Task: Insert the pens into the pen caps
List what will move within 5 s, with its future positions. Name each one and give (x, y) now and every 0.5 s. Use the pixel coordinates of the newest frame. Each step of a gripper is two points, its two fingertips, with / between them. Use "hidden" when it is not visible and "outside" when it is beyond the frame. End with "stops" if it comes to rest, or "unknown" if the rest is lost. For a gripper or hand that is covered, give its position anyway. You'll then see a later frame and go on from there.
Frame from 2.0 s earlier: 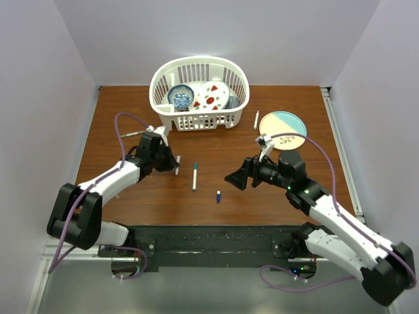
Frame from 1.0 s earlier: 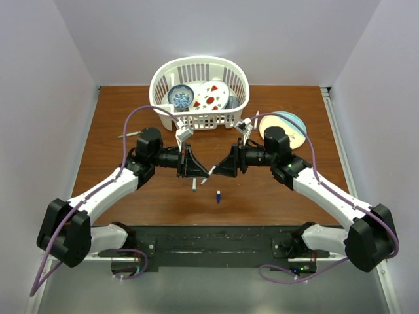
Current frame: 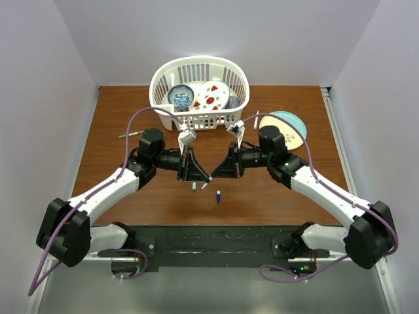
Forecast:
thin white pen with blue tip: (209, 180) (218, 159) (228, 135) (225, 133) (226, 139) (228, 151) (223, 162) (221, 167) (219, 170) (220, 172) (225, 176)
robot's left gripper: (210, 179)/(210, 179) (208, 148)/(211, 151) (210, 143)/(213, 143) (219, 138)/(220, 137) (222, 136)/(222, 136) (225, 151)/(225, 151) (219, 162)/(219, 162) (218, 164)/(218, 164) (218, 168)/(218, 168) (218, 169)/(218, 169) (219, 155)/(222, 161)
robot's right gripper: (212, 174)/(212, 174) (221, 157)/(222, 157) (233, 132)/(234, 132) (230, 132)/(230, 132) (230, 135)/(230, 135) (233, 163)/(242, 159) (227, 180)/(234, 172) (221, 185)/(226, 178) (218, 179)/(223, 170) (215, 180)/(218, 175) (221, 179)/(221, 178)

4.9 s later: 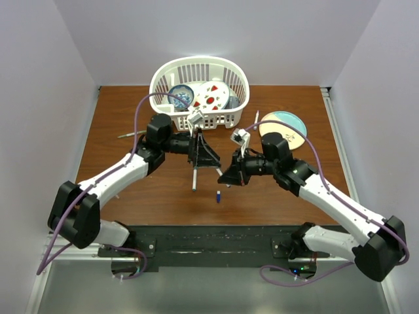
thin white pen with blue tip: (223, 177) (246, 166) (263, 165) (270, 166) (268, 167) (254, 172) (241, 173) (232, 171) stops
dark blue pen cap: (218, 197) (218, 197) (218, 197) (218, 197) (218, 193) (218, 171) (220, 153) (224, 142) (226, 144) (229, 146) (230, 150)
robot's left gripper: (219, 159)/(221, 164) (206, 154)/(216, 157) (215, 182)/(225, 185) (214, 190)/(222, 193) (218, 195)/(222, 196) (219, 187)/(220, 187) (222, 145)/(223, 145) (224, 139)/(224, 139) (226, 141)/(226, 142) (229, 144)/(229, 144) (231, 147)/(231, 147)
robot's right gripper: (218, 179)/(219, 179) (242, 168)/(243, 168) (259, 164)/(259, 164) (264, 165)/(265, 165) (265, 166)/(266, 166) (257, 169)/(258, 169) (230, 176)/(231, 176) (226, 173)/(226, 173) stops

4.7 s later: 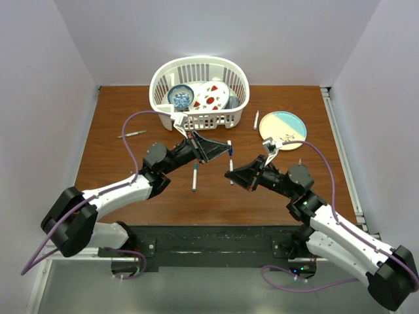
thin white pen with blue tip: (231, 171) (232, 172) (231, 173) (231, 174) (231, 174) (227, 174) (221, 172) (221, 169) (217, 167) (212, 172) (210, 184)
dark blue pen cap: (230, 148) (231, 152) (231, 155) (230, 157) (229, 157) (224, 157) (216, 156) (214, 155) (212, 153) (212, 158) (211, 171)
robot's left gripper: (230, 146)/(230, 146) (231, 148)/(231, 148) (231, 154)/(232, 154) (231, 159)/(234, 163) (233, 154)/(236, 157) (230, 159)/(230, 159) (220, 154)/(220, 154) (218, 154)/(218, 154) (219, 141)/(220, 141) (215, 157)/(216, 157) (213, 168)/(214, 168)
robot's right gripper: (225, 173)/(226, 173) (226, 173)/(226, 173) (226, 174)/(227, 173) (226, 173)/(226, 173) (225, 177)/(225, 177) (223, 177)/(223, 177) (215, 171)/(216, 170) (217, 169)/(217, 169) (219, 163)/(221, 161) (235, 187)/(245, 178) (234, 188)/(246, 181)

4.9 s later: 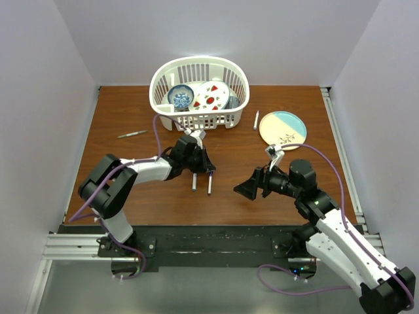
thick white highlighter pen: (256, 120) (256, 120) (256, 120) (256, 120) (256, 120) (256, 120) (255, 124) (251, 141) (244, 159) (235, 154) (233, 157)
robot's left gripper: (213, 168)/(214, 168) (206, 170)/(214, 169) (197, 155)/(215, 157) (174, 146)/(195, 151) (169, 145)/(190, 151) (167, 144)/(189, 150) (168, 145)/(189, 150) (184, 153)/(199, 159) (208, 170)/(216, 173) (225, 164)/(229, 167) (234, 162)/(236, 166)
robot's right gripper: (234, 188)/(246, 181) (239, 184)/(254, 182) (252, 148)/(261, 151) (252, 119)/(258, 121) (255, 116)/(259, 117) (257, 114)/(261, 115) (257, 114)/(258, 114) (254, 134)/(255, 134) (241, 151)/(242, 152) (235, 147)/(235, 147) (233, 148)/(233, 148)

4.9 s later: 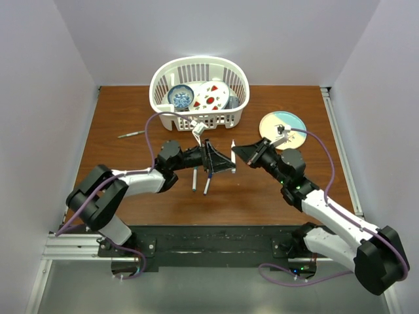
thick white highlighter pen: (233, 156) (230, 159) (226, 160) (210, 149) (193, 156) (191, 155) (191, 155) (197, 156) (216, 166) (227, 170) (232, 170)
lilac pen cap: hidden hidden hidden (276, 175) (276, 175) (276, 175) (276, 175) (271, 172) (254, 149) (243, 141) (237, 144)
robot's left gripper: (233, 162)/(236, 165) (238, 164)/(239, 165) (232, 166)/(232, 166) (213, 154)/(213, 155) (196, 160)/(197, 161) (194, 158)/(195, 159) (192, 158)/(193, 159) (200, 161)/(201, 162) (220, 171)/(220, 172) (234, 176)/(235, 176) (237, 176)/(237, 177)
robot's right gripper: (233, 148)/(234, 148) (231, 150)/(232, 150) (235, 151)/(241, 153) (262, 157)/(268, 161) (280, 163)/(285, 168) (276, 170)/(281, 175) (278, 173)/(280, 175) (274, 171)/(274, 171) (251, 140)/(252, 140) (244, 135)/(245, 135) (239, 141)/(239, 141)

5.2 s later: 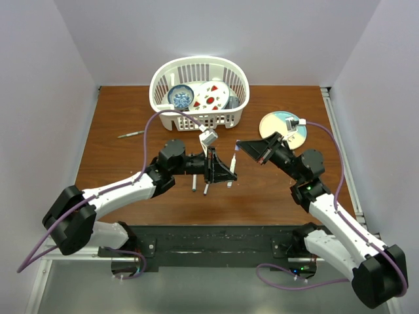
thick white highlighter pen: (232, 170) (232, 170) (232, 173) (233, 169) (231, 169) (229, 173) (229, 176) (230, 180) (229, 178) (226, 168) (224, 155)
lilac pen cap: (237, 145) (237, 150) (236, 157) (236, 153) (233, 155) (231, 159) (232, 163) hidden hidden hidden hidden
robot's left gripper: (237, 176)/(237, 177) (237, 176)/(237, 177) (237, 178)/(237, 179) (238, 177)/(239, 178) (235, 175)/(235, 176) (233, 181)/(233, 182) (233, 182)/(233, 183) (234, 186)/(234, 187) (232, 184)/(232, 184) (230, 173)/(230, 173) (226, 159)/(226, 160)
robot's right gripper: (238, 142)/(238, 142) (238, 146)/(238, 146) (236, 154)/(236, 154) (235, 166)/(238, 163) (231, 160)/(238, 153) (226, 151)/(230, 146) (226, 159)/(226, 158) (229, 166)/(229, 165) (228, 166)/(228, 166) (225, 156)/(226, 155) (222, 146)/(223, 145)

